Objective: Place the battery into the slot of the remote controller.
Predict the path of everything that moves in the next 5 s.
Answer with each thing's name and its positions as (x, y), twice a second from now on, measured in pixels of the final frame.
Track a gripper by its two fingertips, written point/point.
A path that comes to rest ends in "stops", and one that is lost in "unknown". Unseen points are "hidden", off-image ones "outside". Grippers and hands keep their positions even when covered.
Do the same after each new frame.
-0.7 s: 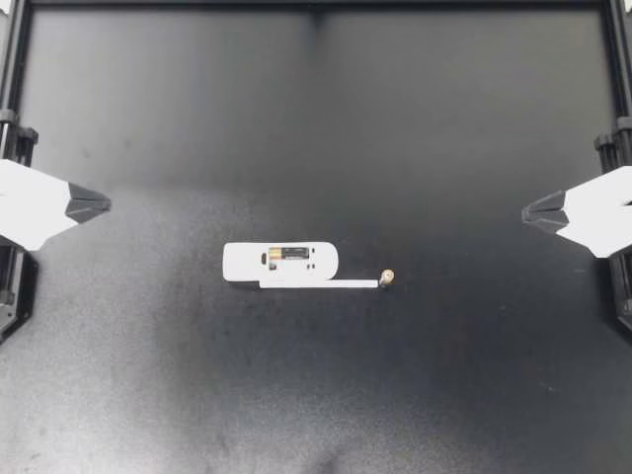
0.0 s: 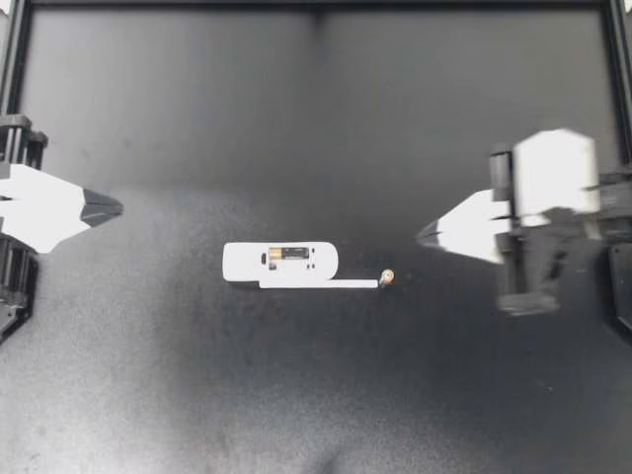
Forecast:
black and copper battery: (385, 279) (385, 279) (385, 279) (385, 279) (372, 274) (349, 264) (327, 254) (303, 252) (298, 258) (296, 259) (294, 261)
left gripper: (122, 205)/(122, 211) (130, 209)/(130, 215) (132, 211)/(132, 217) (133, 213)/(133, 219) (148, 218)/(148, 224) (173, 227)/(173, 233) (199, 235)/(199, 241) (230, 244)/(230, 249) (242, 251)/(242, 256) stops
right gripper: (416, 235)/(416, 241) (393, 252)/(394, 258) (386, 262)/(387, 270) (382, 269)/(383, 281) (369, 266)/(370, 279) (349, 254)/(350, 268) (329, 243)/(330, 258) (305, 244)/(306, 258) (299, 250)/(301, 263) (296, 252)/(298, 266) (295, 254)/(296, 268)

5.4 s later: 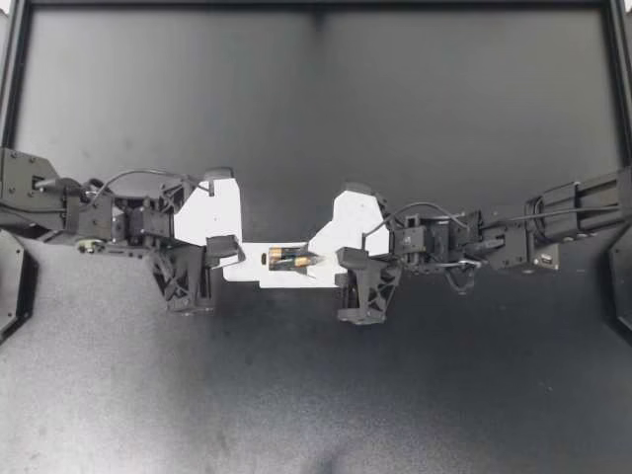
left gripper: (245, 255)/(245, 260) (245, 255)/(245, 260) (245, 255)/(245, 260) (246, 255)/(246, 260) (246, 255)/(246, 260) (246, 255)/(246, 260) (260, 255)/(260, 260) (294, 257)/(294, 261) (302, 248)/(302, 254) (290, 231)/(290, 237) (271, 219)/(271, 225)
right gripper: (294, 255)/(295, 270) (298, 229)/(299, 235) (324, 246)/(325, 251) (319, 256)/(320, 260) (308, 259)/(310, 263) (306, 255)/(307, 259) (321, 246)/(323, 251) (357, 241)/(359, 247) (358, 234)/(360, 240) (351, 224)/(351, 230) (346, 216)/(346, 222)

